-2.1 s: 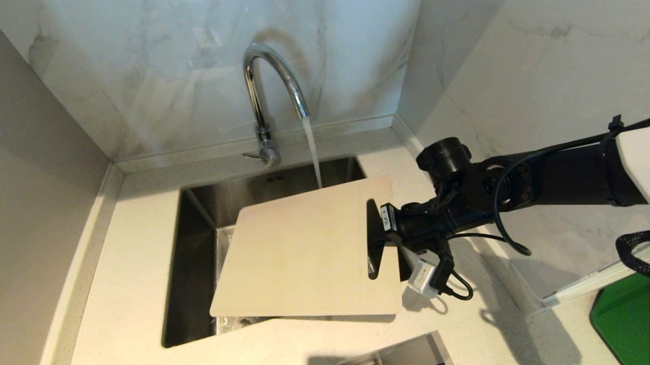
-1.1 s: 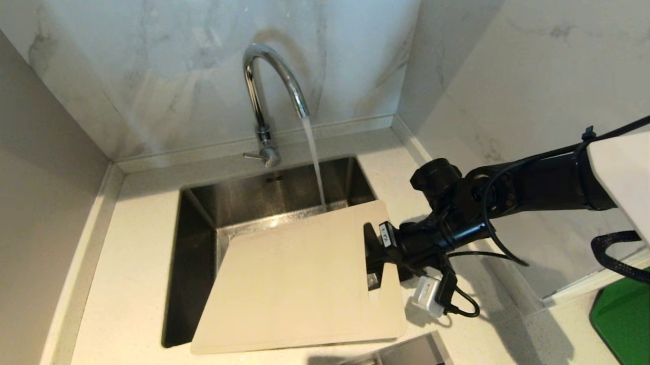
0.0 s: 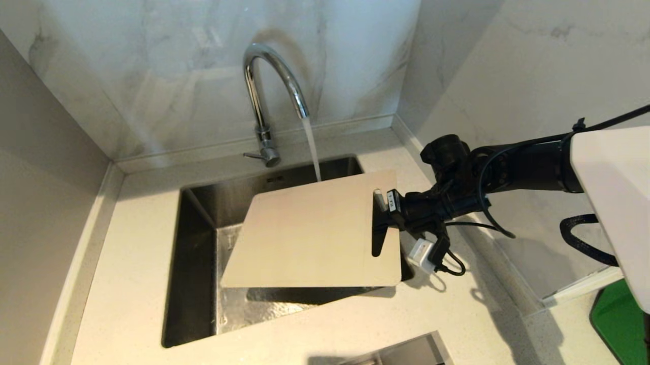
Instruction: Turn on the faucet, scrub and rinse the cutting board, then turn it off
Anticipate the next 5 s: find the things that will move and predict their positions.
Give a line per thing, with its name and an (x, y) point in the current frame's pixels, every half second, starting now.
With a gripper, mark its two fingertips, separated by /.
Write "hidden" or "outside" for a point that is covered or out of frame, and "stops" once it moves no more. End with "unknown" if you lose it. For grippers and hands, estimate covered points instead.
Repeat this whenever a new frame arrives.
beige cutting board: (318, 236) (324, 229) (327, 226) (323, 222) (315, 221) (308, 223) (304, 224) (300, 221) stops
robot's right gripper: (370, 232)/(368, 230) (372, 226)/(369, 224) (375, 223)/(373, 221) (373, 219)/(370, 217) (361, 218)/(359, 216) (356, 219)/(353, 217) (353, 220)/(351, 218) (347, 214)/(345, 212) stops

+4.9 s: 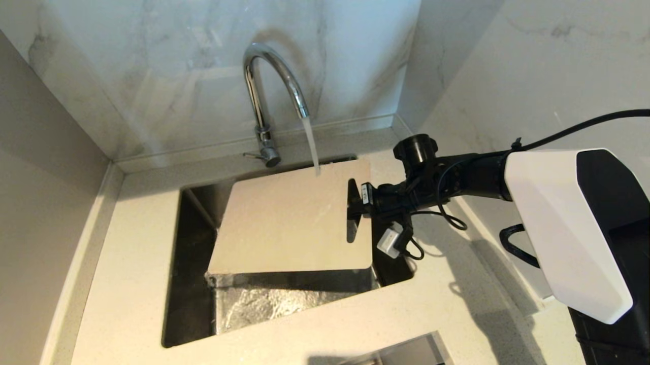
beige cutting board: (297, 221) (297, 221) (297, 222) (298, 223) (301, 226) (306, 231) (313, 235) (321, 240) (329, 245) (334, 254) (340, 263)
robot's right gripper: (345, 216)/(342, 215) (345, 216)/(342, 215) (345, 216)/(342, 215) (347, 219)/(344, 218) (351, 221)/(349, 219) (357, 226)/(355, 224) (363, 230)/(360, 228) (370, 233)/(367, 231) (380, 240)/(378, 238) (389, 249)/(386, 247) (396, 259)/(393, 256)

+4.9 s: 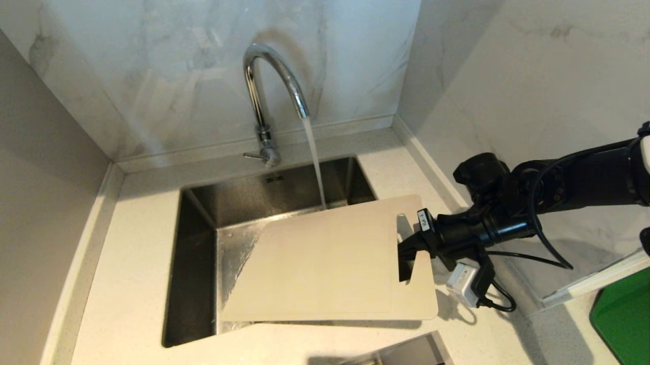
beige cutting board: (339, 266) (340, 257) (344, 252) (350, 253) (356, 231) (352, 235) (348, 251) (345, 265) (342, 278) (336, 277) (330, 282)
robot's right gripper: (394, 259)/(392, 256) (397, 253)/(394, 250) (400, 246)/(397, 243) (409, 245)/(405, 242) (412, 224)/(408, 221) (410, 228)/(406, 226) (407, 241)/(403, 238) (407, 255)/(403, 252) (407, 261)/(403, 258) (402, 263)/(399, 261) (396, 269)/(392, 266)

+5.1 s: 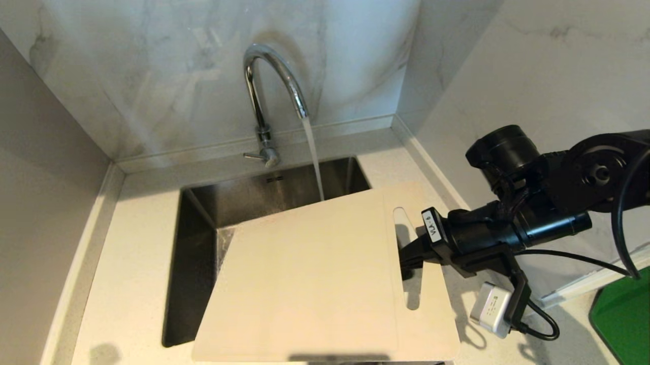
beige cutting board: (329, 284) (320, 288) (317, 290) (299, 295) (290, 294) (290, 295) (290, 295) (293, 295) (298, 297) stops
yellow and green sponge: hidden hidden (1, 162) (50, 201) (139, 210) (211, 207) (247, 209) (258, 221) (242, 242) (226, 264) (195, 272)
robot's left gripper: outside outside outside (58, 208)/(60, 208) (143, 220)/(145, 220) (215, 213)/(217, 213) (249, 209)/(251, 209) (273, 224)/(274, 224) (268, 238)/(270, 238) (234, 262)/(236, 262) (194, 274)/(196, 274)
robot's right gripper: (395, 267)/(392, 265) (387, 271)/(383, 269) (383, 271)/(379, 269) (368, 274)/(365, 272) (360, 275)/(357, 273) stops

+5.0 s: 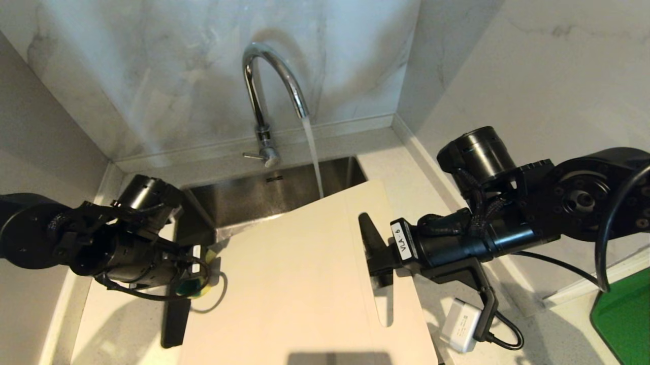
beige cutting board: (302, 297) (296, 295) (295, 295) (297, 296) (302, 298) (309, 299) (304, 298) (300, 296) (301, 294) (306, 291) (315, 291)
yellow and green sponge: (195, 272) (158, 221) (189, 186) (266, 202) (277, 235) (240, 265) (196, 260) (176, 231) (217, 225) (271, 267) (273, 299)
robot's left gripper: (194, 274)/(196, 274) (159, 228)/(160, 228) (187, 188)/(188, 188) (279, 198)/(281, 198) (274, 239)/(275, 239) (238, 268)/(239, 268) (187, 270)/(189, 270) (171, 233)/(172, 233) (219, 220)/(221, 220) (273, 273)/(275, 273) (275, 302)/(277, 302)
robot's right gripper: (362, 272)/(359, 270) (363, 271)/(359, 270) (363, 271)/(359, 270) (363, 271)/(360, 270) (366, 273)/(362, 272) (365, 272)/(362, 271) (367, 272)/(364, 270) (368, 271)/(365, 269) (371, 267)/(368, 266) (378, 262)/(375, 261) (378, 261)/(376, 260)

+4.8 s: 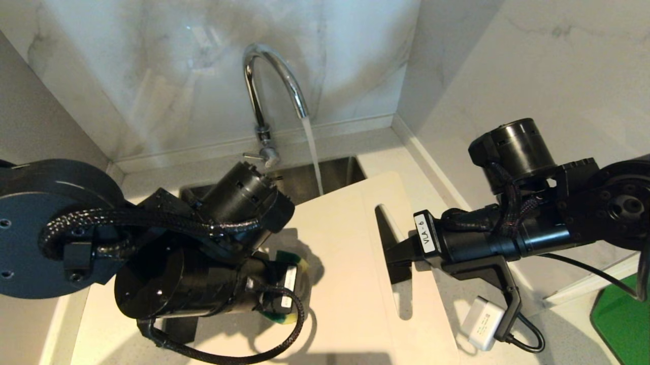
beige cutting board: (313, 291) (318, 291) (317, 287) (310, 284) (306, 278) (303, 269) (313, 272) (322, 274) (324, 273) (319, 273) (313, 273)
yellow and green sponge: (284, 290) (254, 312) (206, 321) (185, 304) (200, 252) (271, 269) (286, 299) (261, 335) (227, 339) (196, 321) (166, 301)
robot's left gripper: (282, 291)/(284, 291) (251, 314)/(253, 314) (205, 322)/(207, 322) (184, 305)/(185, 304) (198, 251)/(199, 250) (274, 271)/(276, 271) (287, 303)/(289, 303) (261, 343)/(263, 343) (223, 341)/(224, 341) (196, 353)/(198, 353) (163, 313)/(164, 312)
robot's right gripper: (379, 262)/(376, 260) (378, 261)/(375, 259) (378, 257)/(375, 255) (379, 258)/(376, 256) (379, 256)/(376, 254) (375, 249)/(372, 247) (377, 248)/(374, 246) stops

